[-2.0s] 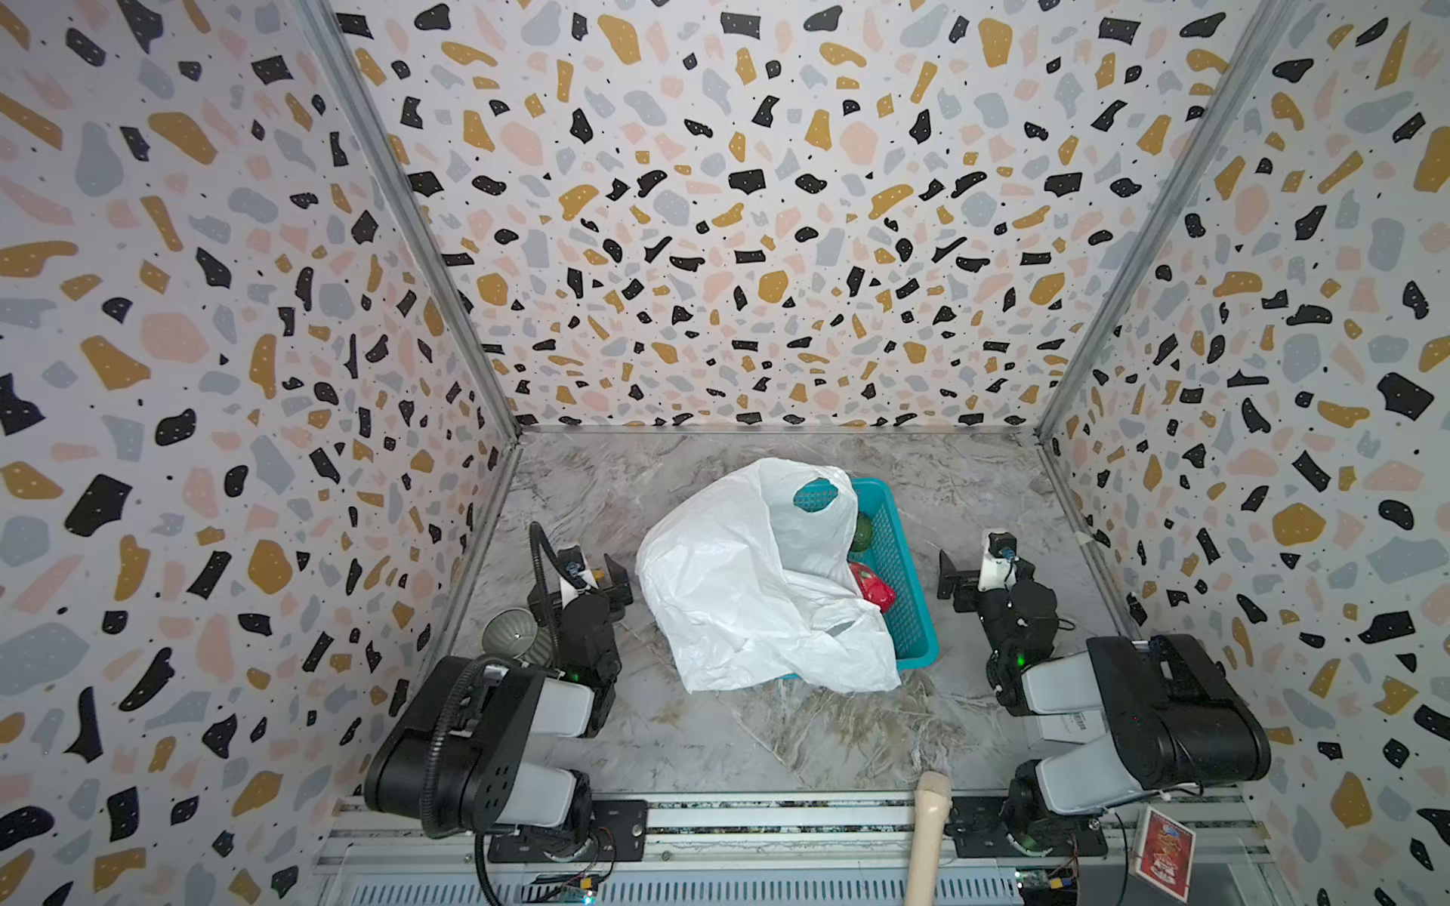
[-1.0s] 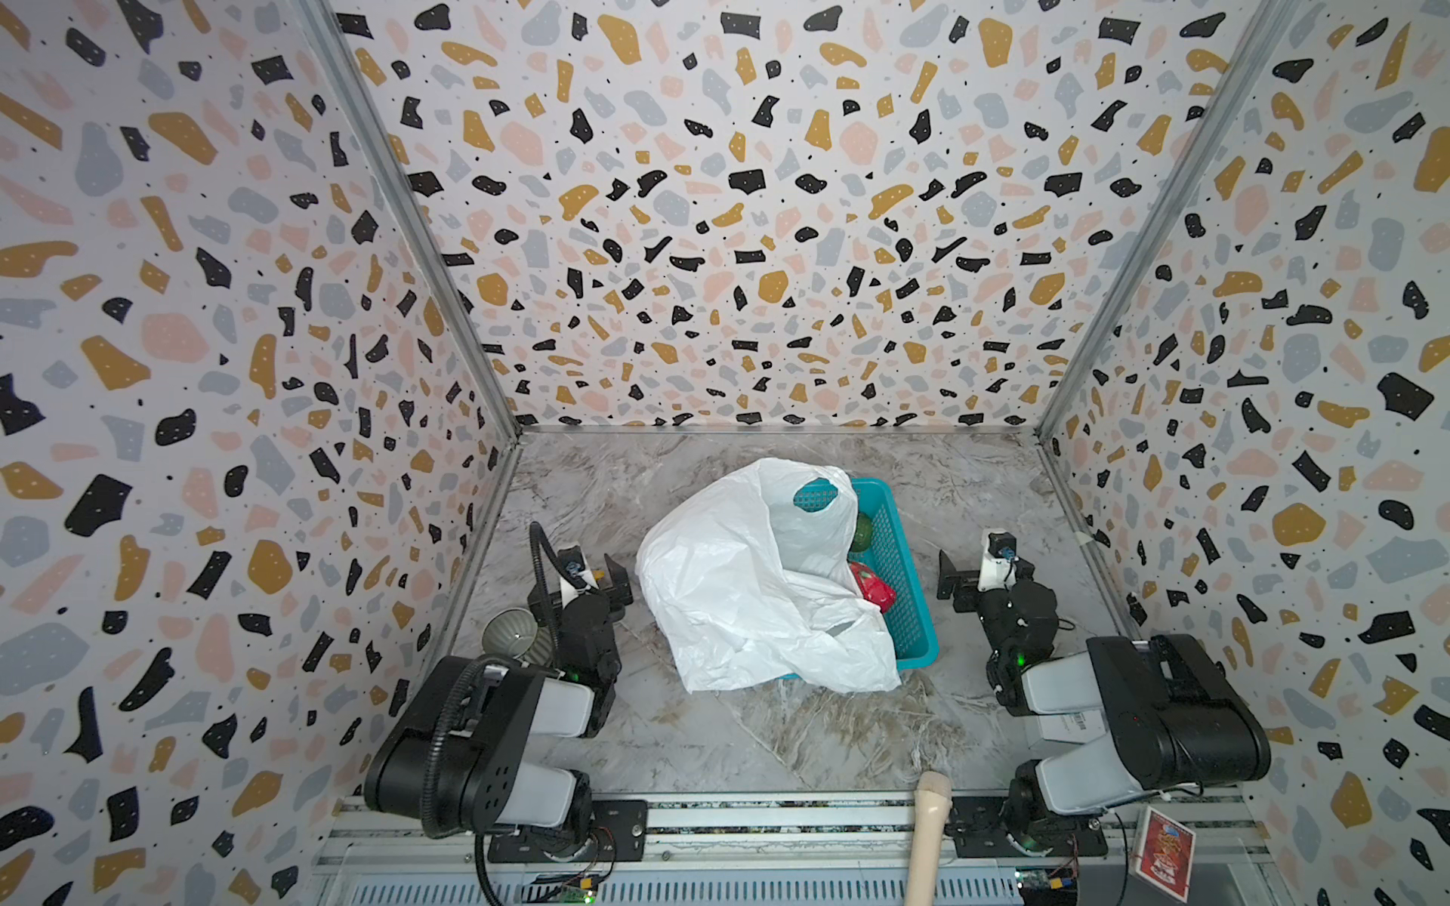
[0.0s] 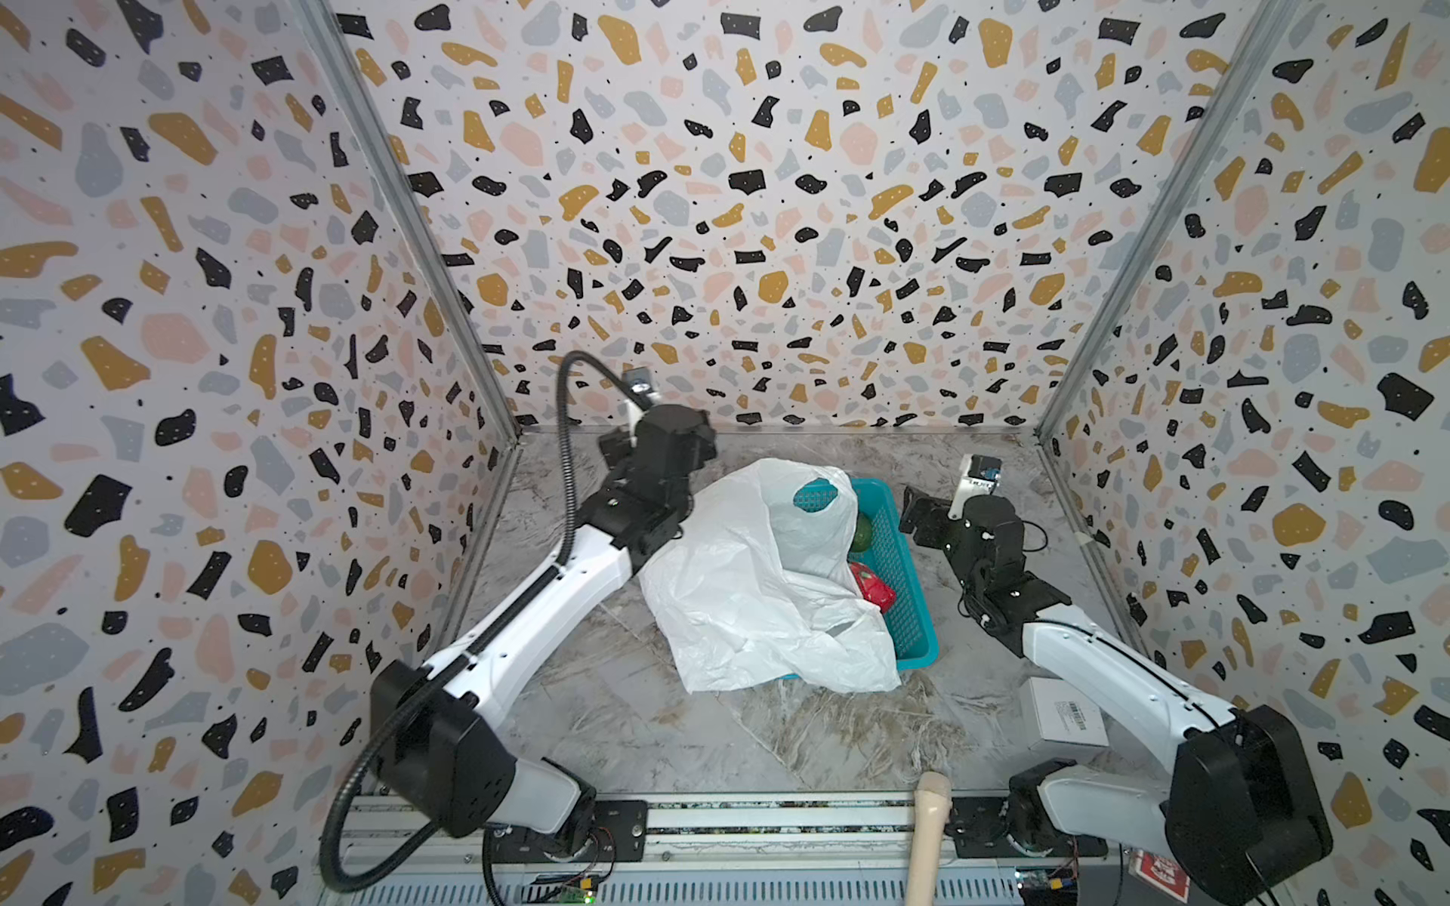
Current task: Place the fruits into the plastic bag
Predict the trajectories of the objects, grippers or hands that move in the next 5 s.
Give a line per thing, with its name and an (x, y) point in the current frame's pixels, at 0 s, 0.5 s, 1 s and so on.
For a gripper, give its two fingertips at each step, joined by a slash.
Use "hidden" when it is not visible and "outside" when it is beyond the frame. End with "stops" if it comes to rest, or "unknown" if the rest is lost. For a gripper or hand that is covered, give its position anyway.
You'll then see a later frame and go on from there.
red dragon fruit: (866, 584) (866, 584) (866, 585) (865, 587) (863, 591) (861, 593) (859, 593) (872, 520) (771, 496) (749, 547) (746, 559)
left gripper: (659, 430)/(711, 435) (816, 503)/(847, 512) (790, 502)/(798, 506) (708, 490)/(713, 494) (698, 494)/(703, 499) (700, 498)/(705, 503) (700, 498)/(705, 503) (700, 498)/(705, 503) (696, 502)/(701, 507) (688, 505)/(692, 509) (681, 496)/(686, 500)
right gripper: (904, 492)/(951, 487) (911, 512)/(956, 505) (902, 515)/(948, 506) (890, 513)/(932, 501) (847, 587)/(872, 564) (836, 596)/(861, 571) (838, 598)/(859, 575) (858, 532)/(880, 507) (765, 523)/(791, 492) (750, 566)/(771, 539) (744, 571)/(767, 546)

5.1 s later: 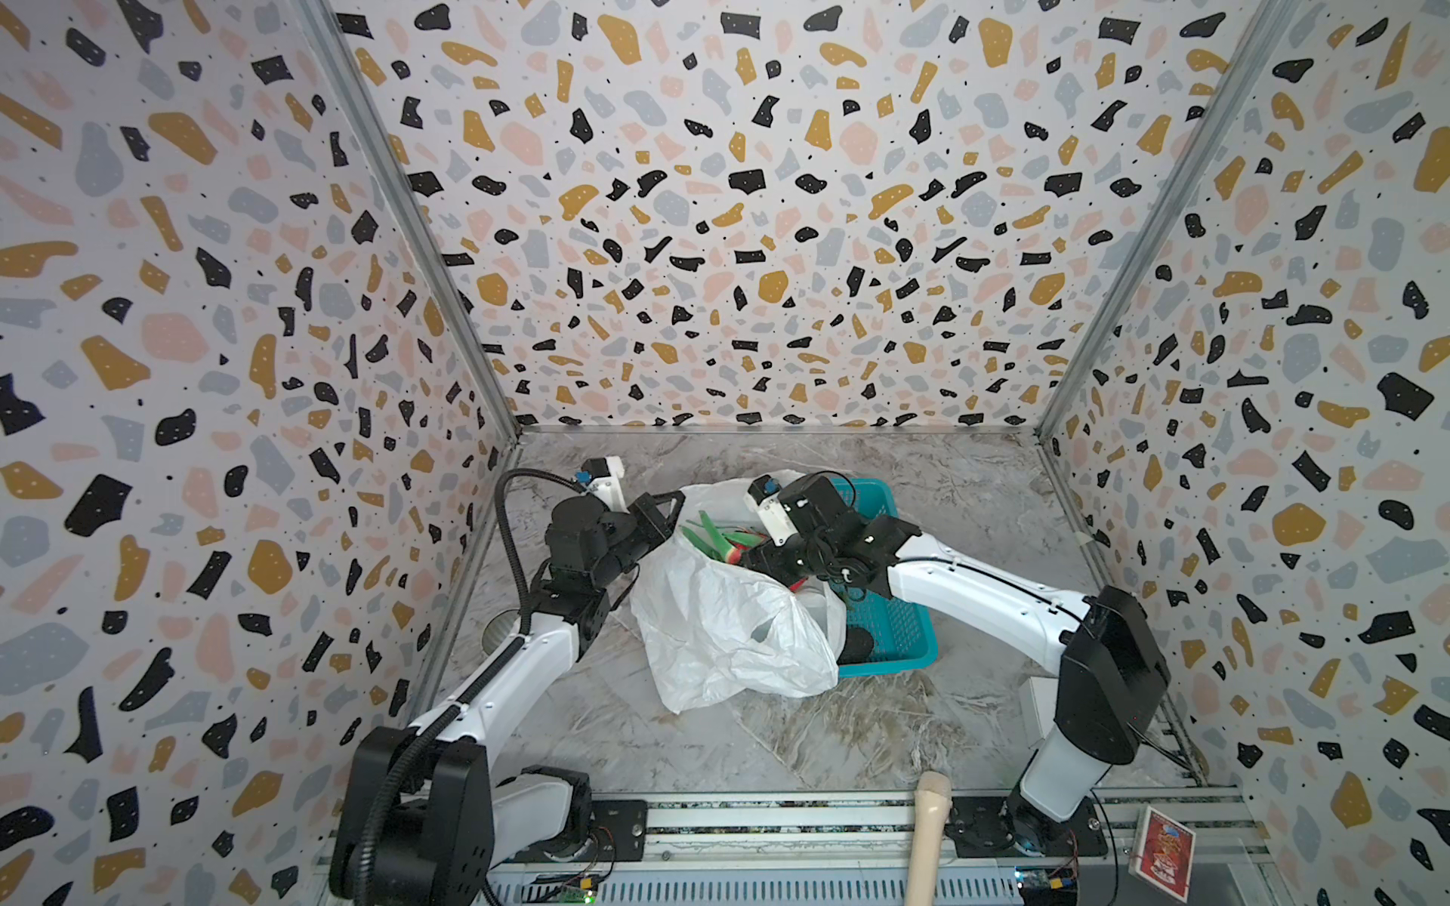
red dragon fruit: (745, 559) (723, 573) hidden (718, 603) stops
dark brown round fruit: hidden (827, 605) (827, 605) (827, 605) (827, 605) (827, 605) (827, 604) (828, 592) (833, 540) (760, 523) (733, 582)
right gripper: (743, 571)/(766, 546) (704, 578)/(730, 555) (701, 582)/(730, 554) (716, 557)/(747, 528) (819, 531)/(846, 504) (809, 612)/(833, 583) (811, 613)/(829, 588) (814, 601)/(832, 579) (820, 550)/(838, 527) (744, 536)/(766, 512) (718, 590)/(742, 567)

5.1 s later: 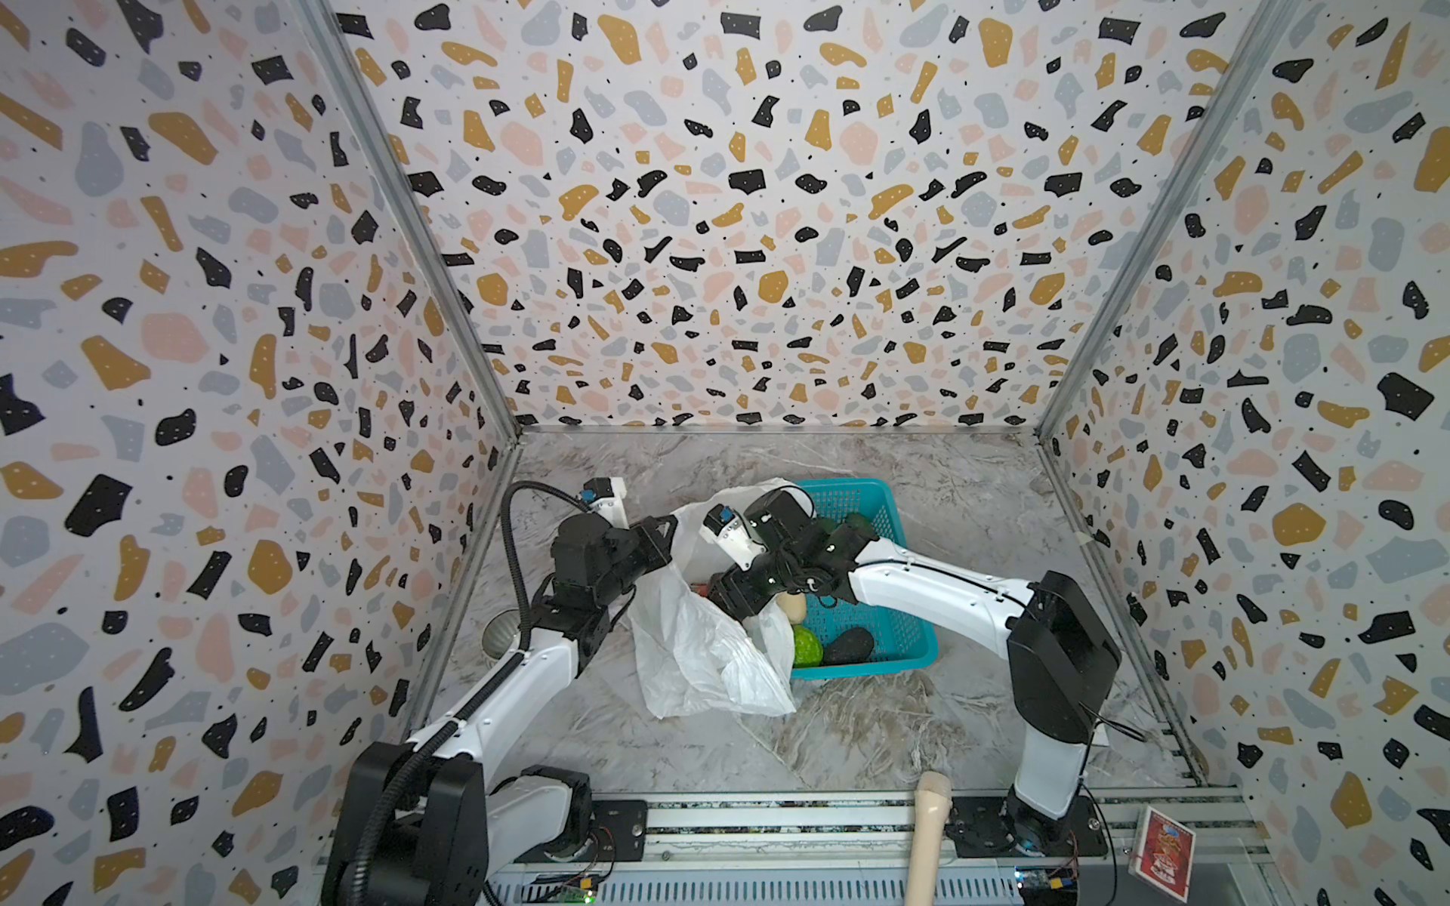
bumpy light green fruit: (800, 648) (800, 648) (800, 648) (800, 648) (804, 633) (794, 563) (737, 539) (700, 570) (689, 557) stops
cream pear: (786, 600) (786, 600) (786, 600) (786, 600) (788, 594) (799, 580) stops
right gripper: (714, 602)/(739, 580) (714, 564)/(745, 535) (836, 556)/(865, 531) (796, 643)/(819, 616) (795, 645)/(815, 618) (784, 581)/(807, 553) (730, 561)/(755, 532) (700, 591)/(724, 563) (700, 584)/(727, 555) (733, 565)/(761, 537) (804, 557)/(827, 528)

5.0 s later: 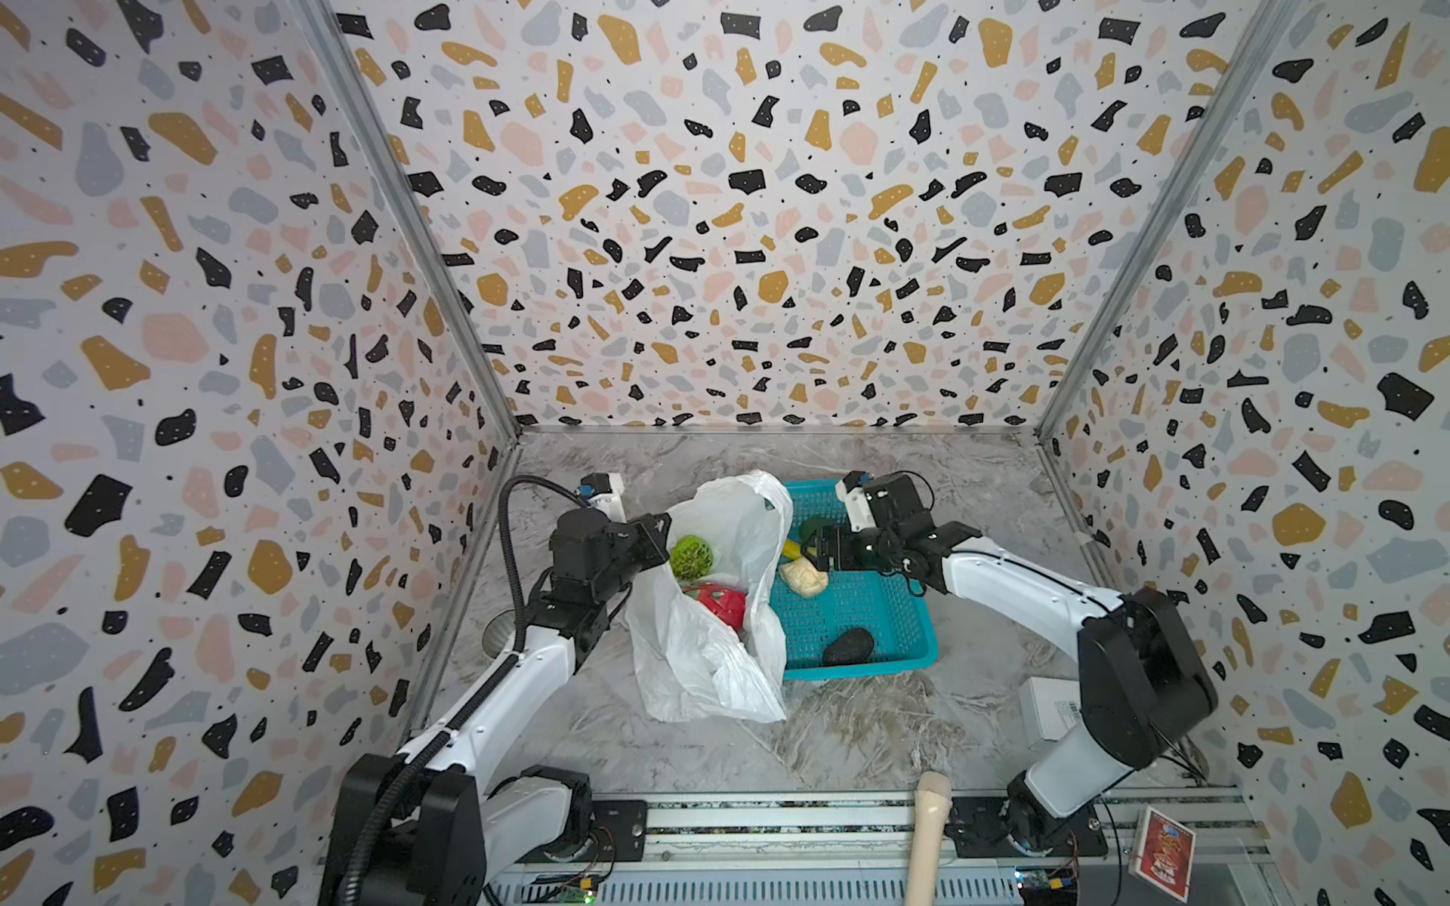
cream pear: (804, 578) (802, 578) (822, 507) (788, 492) (716, 545) (716, 560) stops
yellow banana: (804, 553) (804, 553) (804, 553) (804, 553) hidden hidden (804, 553) (804, 553) (803, 552) (805, 531) (793, 491)
right gripper: (804, 557)/(827, 528) (791, 584)/(809, 564) (812, 521)/(834, 502) (782, 510)/(806, 491) (711, 561)/(734, 539) (710, 559)/(739, 535) (742, 539)/(773, 515) (785, 556)/(808, 533) (812, 565)/(827, 546) (820, 551)/(831, 538) (817, 522)/(830, 509)

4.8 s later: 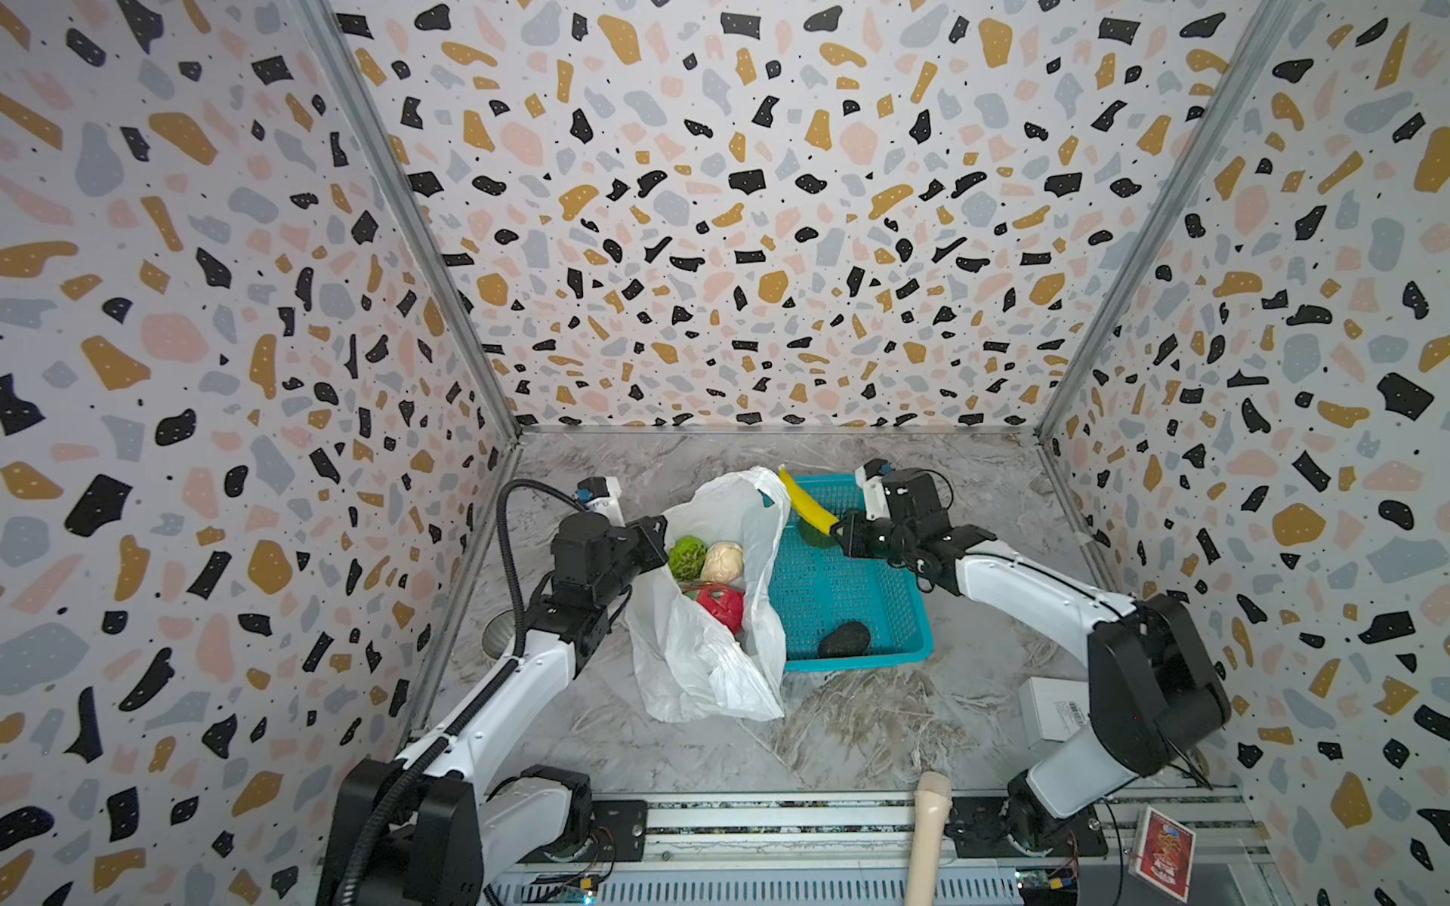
yellow banana: (809, 503) (768, 473) (721, 553) (709, 555) (686, 573) stops
black avocado: (843, 641) (843, 641) (843, 641) (843, 641) (843, 641) (843, 641) (843, 641) (841, 639) (836, 597) (764, 545) (729, 611)
right gripper: (829, 532)/(841, 519) (800, 507)/(813, 494) (754, 571)/(766, 557) (741, 571)/(754, 555) (723, 584)/(748, 557) (767, 599)/(792, 572) (811, 615)/(836, 587) (824, 641)/(846, 614) (818, 610)/(839, 581) (744, 558)/(771, 531) (713, 618)/(738, 593)

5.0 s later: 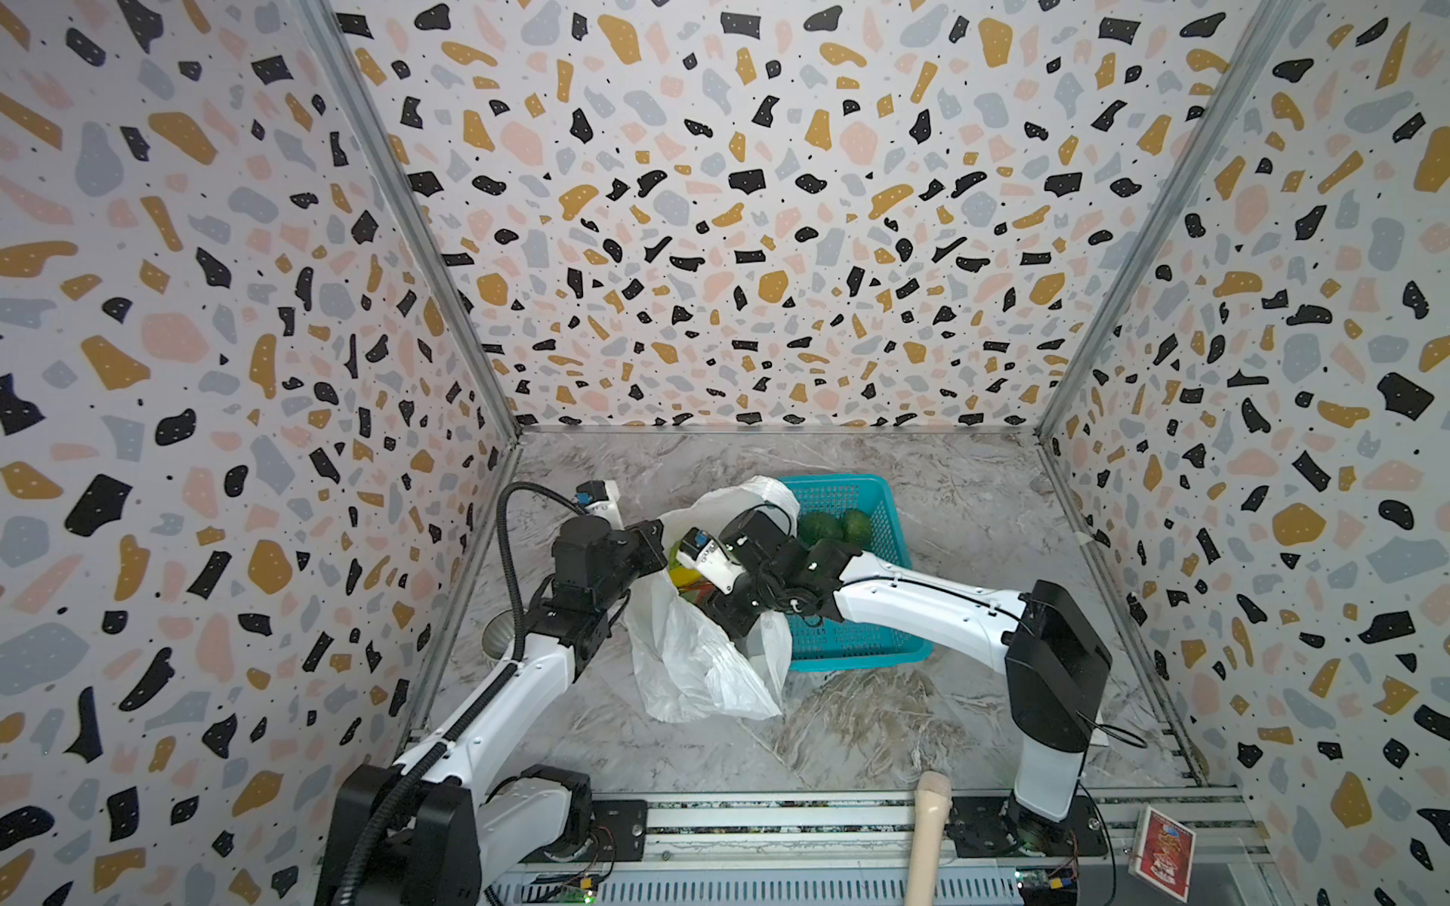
dark green round fruit: (818, 528) (818, 528) (818, 528) (818, 528) (814, 528) (798, 517) (756, 490) hidden hidden hidden hidden
right gripper: (711, 623)/(736, 598) (731, 599)/(765, 574) (808, 508)/(840, 484) (802, 524)/(828, 499) (798, 542)/(816, 514) (788, 535)/(806, 508) (746, 513)/(770, 485) (721, 555)/(749, 529) (725, 578)/(754, 553) (801, 520)/(830, 495) (823, 535)/(854, 516)

